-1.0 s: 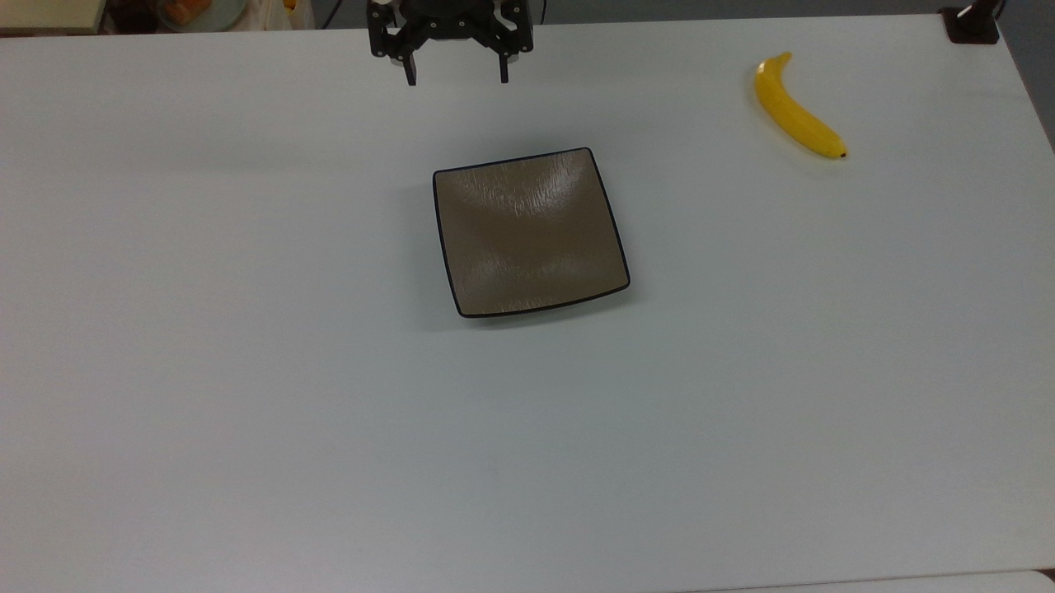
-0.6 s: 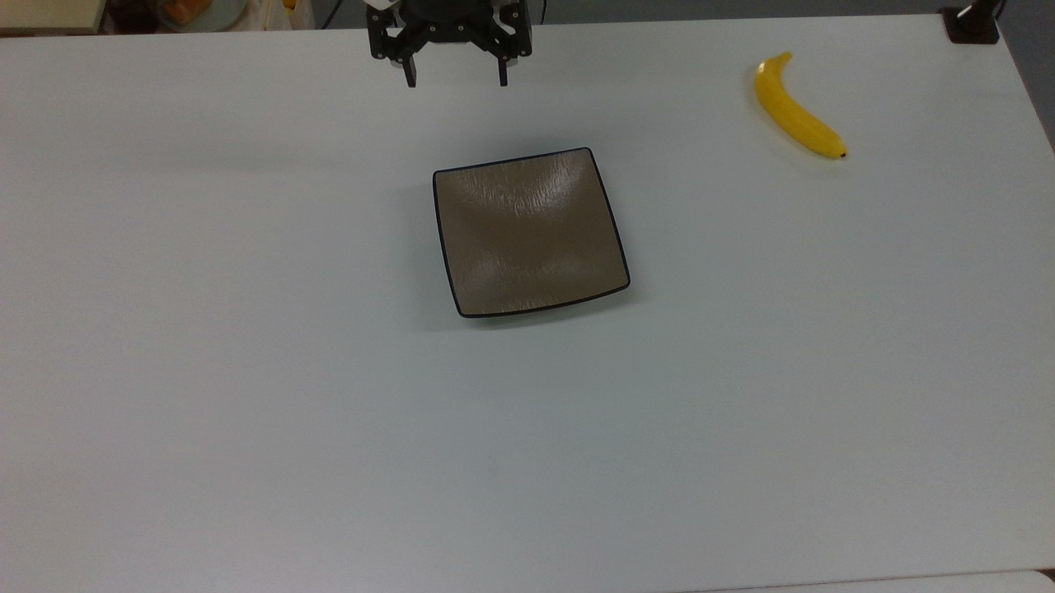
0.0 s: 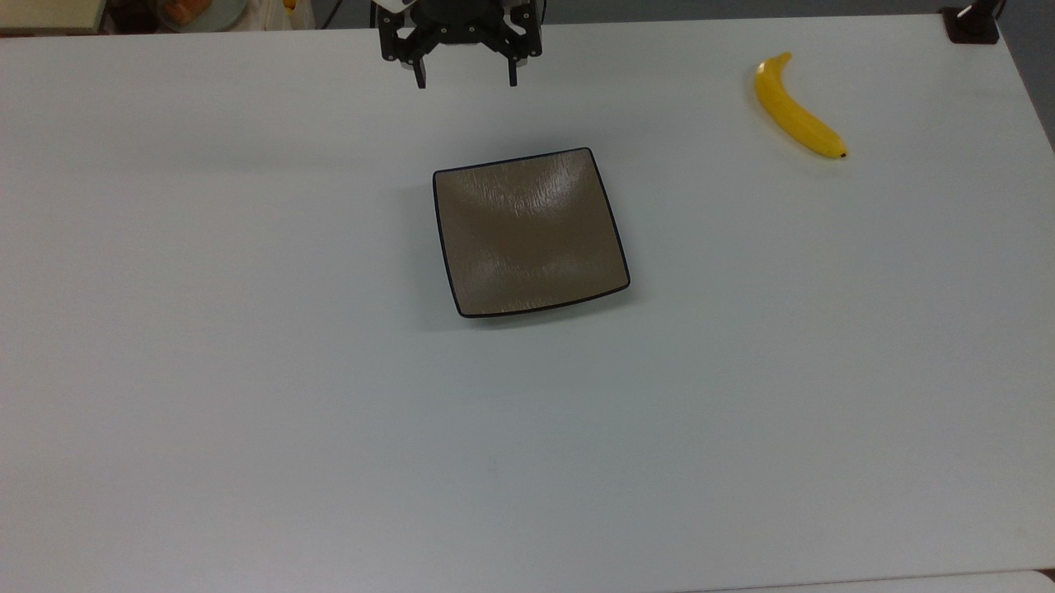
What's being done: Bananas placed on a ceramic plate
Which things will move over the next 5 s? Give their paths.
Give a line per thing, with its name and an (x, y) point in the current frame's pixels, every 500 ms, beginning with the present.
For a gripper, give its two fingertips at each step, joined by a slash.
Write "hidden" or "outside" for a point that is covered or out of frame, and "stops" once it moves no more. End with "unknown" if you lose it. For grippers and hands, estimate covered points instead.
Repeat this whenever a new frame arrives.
yellow banana: (795, 112) (795, 112) (795, 112) (795, 112) (795, 112) (795, 112) (795, 112) (798, 112) (754, 139) (632, 175) (519, 207)
gripper: (425, 83)/(509, 81) (465, 96)/(545, 90) (558, 86)/(634, 71) (669, 56)/(734, 32) (738, 69)/(801, 43) (769, 88)/(826, 61) (770, 104)/(816, 81) (779, 105)/(797, 96) (736, 131)/(756, 123) (599, 167)/(622, 158) (482, 186)/(511, 178)

